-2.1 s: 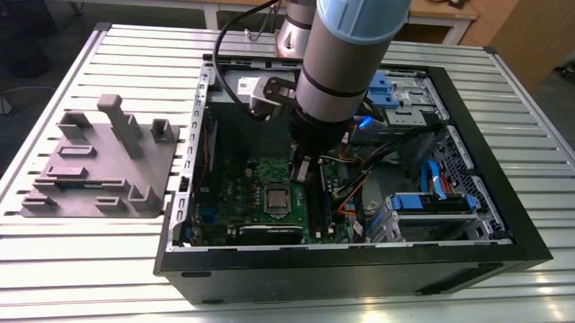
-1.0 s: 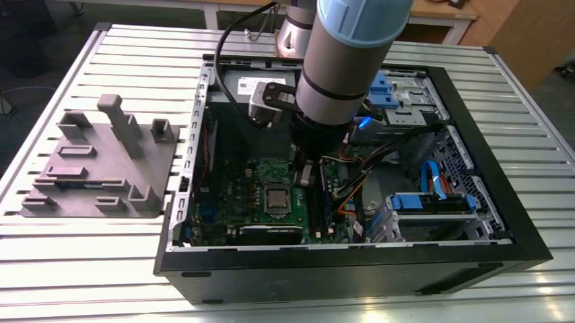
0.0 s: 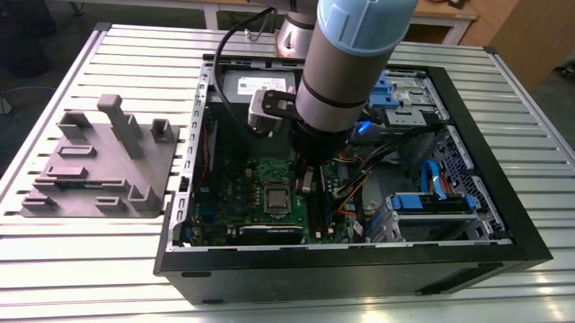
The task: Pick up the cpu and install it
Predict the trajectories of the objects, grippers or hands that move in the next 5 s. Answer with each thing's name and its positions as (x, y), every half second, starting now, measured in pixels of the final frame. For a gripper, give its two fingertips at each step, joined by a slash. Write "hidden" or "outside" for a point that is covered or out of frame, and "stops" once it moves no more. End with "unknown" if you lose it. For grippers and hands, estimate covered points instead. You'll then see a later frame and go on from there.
gripper: (300, 189)/(300, 189) (299, 192)/(299, 193) (300, 196)/(300, 196) (299, 199)/(299, 199) (299, 202)/(299, 202) (299, 204)/(299, 204) stops

